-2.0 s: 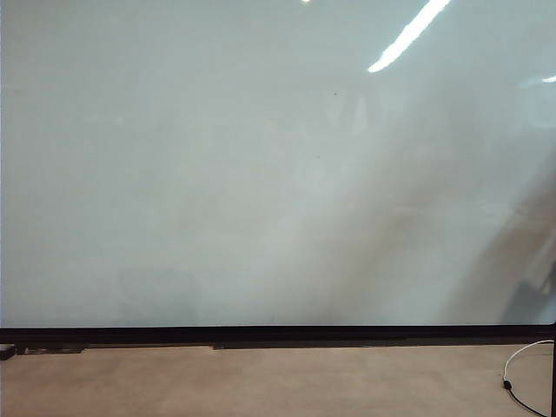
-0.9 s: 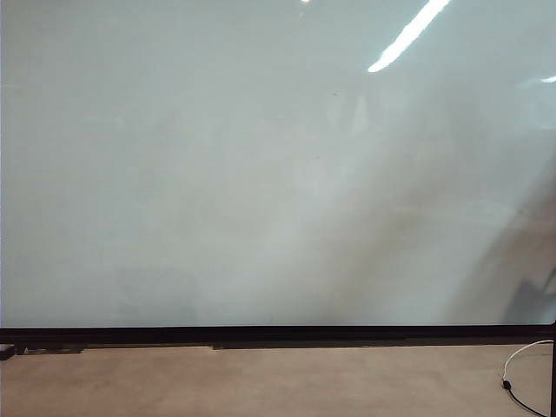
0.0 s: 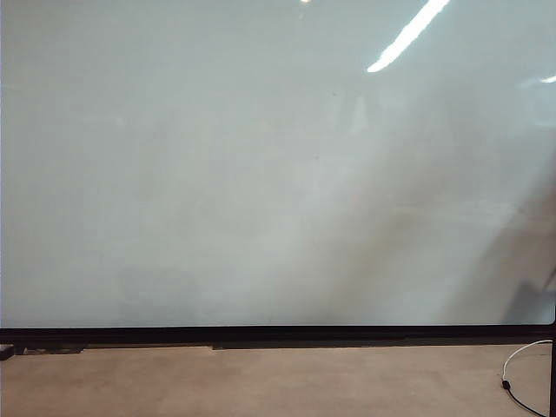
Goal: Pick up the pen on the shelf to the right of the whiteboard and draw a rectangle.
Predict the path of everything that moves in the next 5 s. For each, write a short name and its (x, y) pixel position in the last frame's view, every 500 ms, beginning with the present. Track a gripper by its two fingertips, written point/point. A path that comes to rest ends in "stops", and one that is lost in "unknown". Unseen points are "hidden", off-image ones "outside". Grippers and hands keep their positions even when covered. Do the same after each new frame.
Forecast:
white marker pen with black tip: hidden hidden hidden hidden (517, 118) (411, 124) (359, 148) (356, 142) (347, 143) (337, 137) (340, 129)
robot's right gripper: outside outside outside outside (554, 109)/outside (425, 114)/(430, 114) (375, 138)/(380, 136) (371, 133)/(374, 130) (359, 134)/(362, 131) (349, 124)/(352, 121) (351, 126)/(354, 122)

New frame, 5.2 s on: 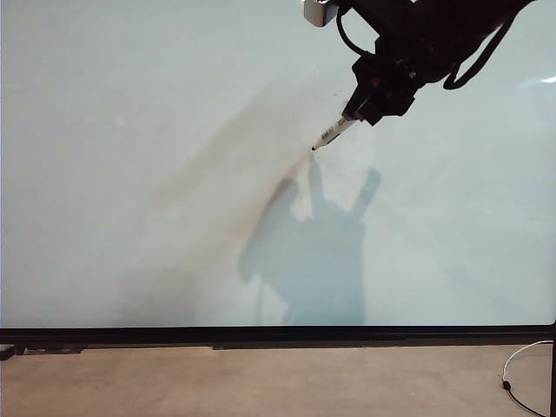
white marker pen with black tip: (341, 126) (343, 136) (345, 140) (346, 136) (344, 135) (344, 131) (344, 124) (342, 116) (342, 106) (345, 91) (348, 79)
robot's right gripper: (348, 114)/(351, 111) (350, 123)/(353, 119) (350, 127)/(353, 123) (352, 124)/(355, 121) (351, 122)/(354, 118) (351, 117)/(354, 114) (353, 109)/(356, 106) (351, 102)/(354, 98) (350, 90)/(353, 86) (352, 75)/(355, 72) (354, 61)/(358, 58)

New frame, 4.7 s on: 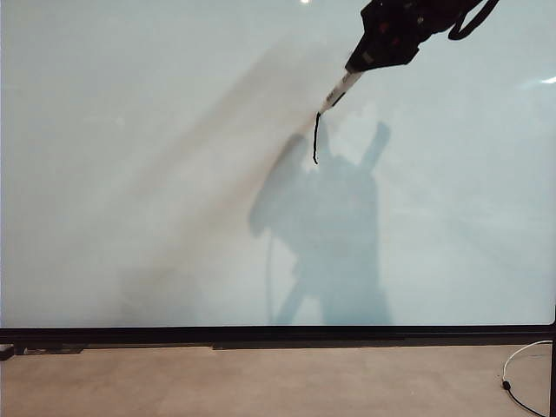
white marker pen with black tip: (347, 83) (348, 75) (349, 71) (348, 68) (337, 79) (347, 63) (361, 66) (359, 71) (358, 84) (362, 82) (367, 81)
robot's right gripper: (354, 67)/(357, 63) (355, 57)/(359, 54) (356, 55)/(359, 51) (357, 50)/(360, 46) (344, 66)/(347, 62) (356, 45)/(361, 43) (368, 50)/(373, 50) (375, 58)/(379, 59) (372, 70)/(376, 70) (376, 69)/(380, 70) (385, 66)/(389, 67)

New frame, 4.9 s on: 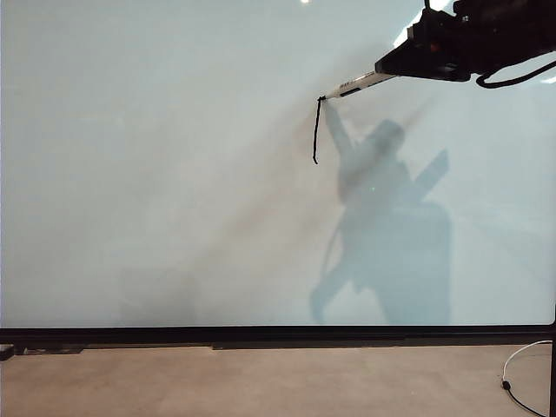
white marker pen with black tip: (366, 81) (371, 79) (395, 77) (413, 69) (426, 72) (400, 99) (359, 137) (356, 148) (355, 147) (358, 148) (375, 143)
robot's right gripper: (383, 68)/(386, 68) (389, 66)/(393, 67) (409, 64)/(413, 64) (430, 50)/(435, 50) (444, 58)/(449, 58) (418, 58)/(422, 59) (372, 124)/(376, 125) (367, 137)/(371, 138) (369, 137)/(373, 137) (374, 137)/(378, 138) (392, 131)/(397, 132)

